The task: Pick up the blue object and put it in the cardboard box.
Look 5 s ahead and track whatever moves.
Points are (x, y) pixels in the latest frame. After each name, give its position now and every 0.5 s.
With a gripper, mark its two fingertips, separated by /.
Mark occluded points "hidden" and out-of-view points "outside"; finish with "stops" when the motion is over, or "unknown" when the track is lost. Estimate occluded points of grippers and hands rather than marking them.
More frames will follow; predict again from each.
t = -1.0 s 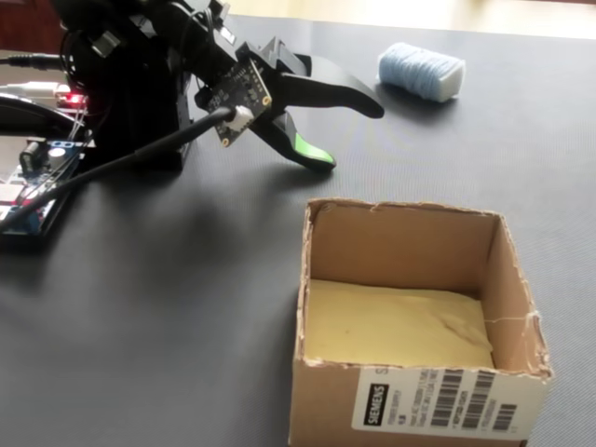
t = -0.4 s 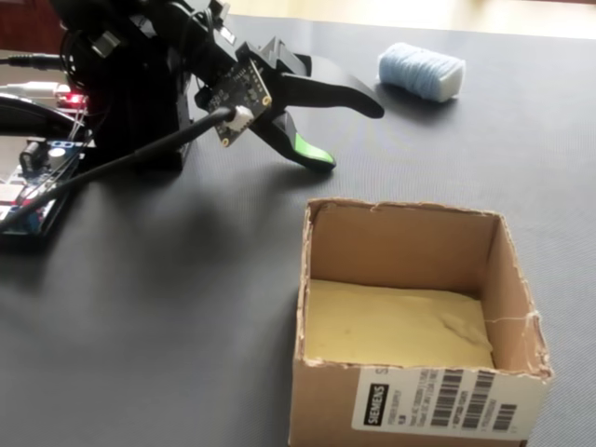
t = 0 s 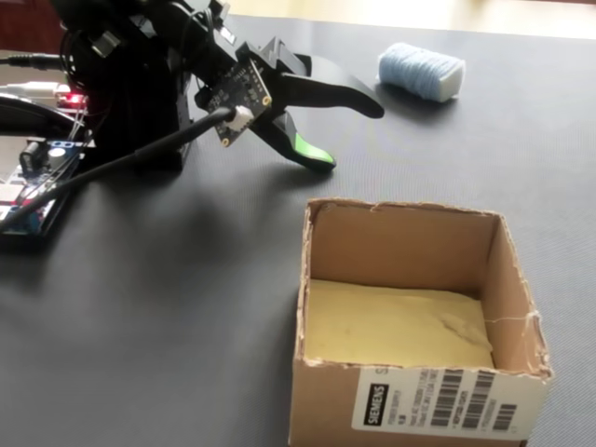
black robot gripper: (332, 166)/(380, 114) (332, 166)/(380, 114) (332, 166)/(380, 114) (332, 166)/(380, 114) (331, 162)/(379, 109) (331, 156)/(377, 102) (331, 150)/(376, 94) (323, 136)/(363, 77) (311, 117)/(343, 54) (331, 85)/(366, 27) (371, 66)/(412, 18)

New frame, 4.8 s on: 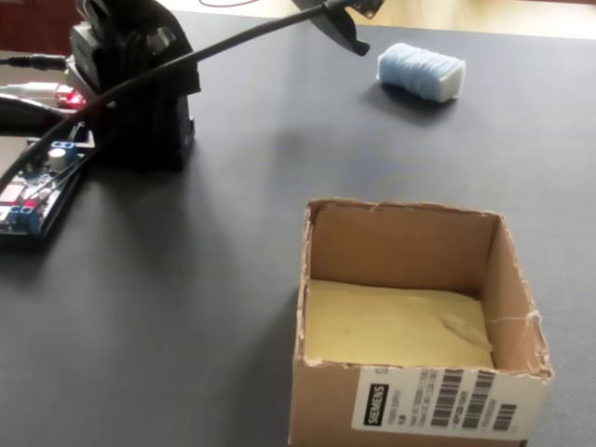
light blue yarn spool: (421, 72) (421, 72) (420, 71) (426, 62) (441, 54) (425, 79) (408, 145) (417, 290) (434, 334) stops
black robot gripper: (364, 51)/(402, 0) (382, 89)/(426, 45) (391, 89)/(432, 50) (403, 80)/(440, 44) (426, 72)/(464, 28) (413, 95)/(450, 57) (395, 149)/(432, 131) (396, 193)/(427, 168) (430, 147)/(473, 90) (391, 131)/(440, 71) (341, 156)/(391, 106)

